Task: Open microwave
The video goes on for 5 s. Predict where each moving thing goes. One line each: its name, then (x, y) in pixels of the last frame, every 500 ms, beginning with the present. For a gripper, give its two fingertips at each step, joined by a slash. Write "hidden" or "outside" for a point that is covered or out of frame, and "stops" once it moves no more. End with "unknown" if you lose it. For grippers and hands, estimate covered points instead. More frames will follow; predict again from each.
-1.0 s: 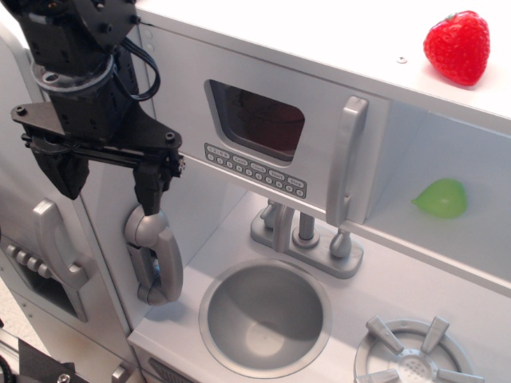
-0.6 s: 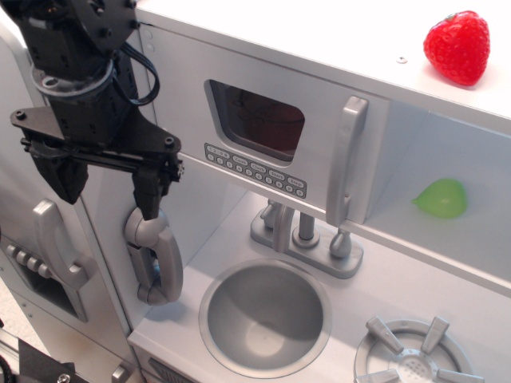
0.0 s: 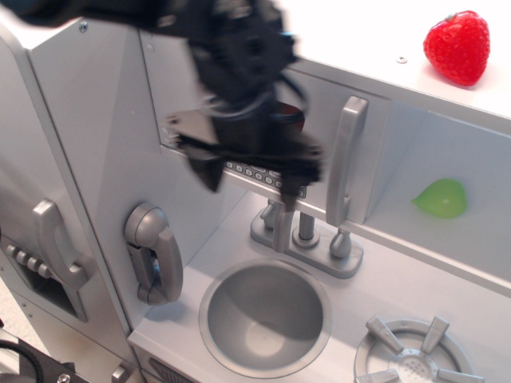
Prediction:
white microwave door with grey handle: (260, 123) (260, 123) (260, 123) (260, 123) (252, 130) (237, 144) (221, 157) (224, 156) (224, 156) (223, 156) (191, 162)
black robot gripper: (214, 191)/(289, 210) (270, 168)/(345, 185) (302, 159)/(363, 173) (327, 163)/(361, 171) (300, 174)/(332, 184) (234, 203)/(279, 223) (168, 233)/(226, 262) (293, 260)/(380, 298) (370, 263)/(464, 294) (350, 207)/(434, 231) (251, 196)/(327, 218)

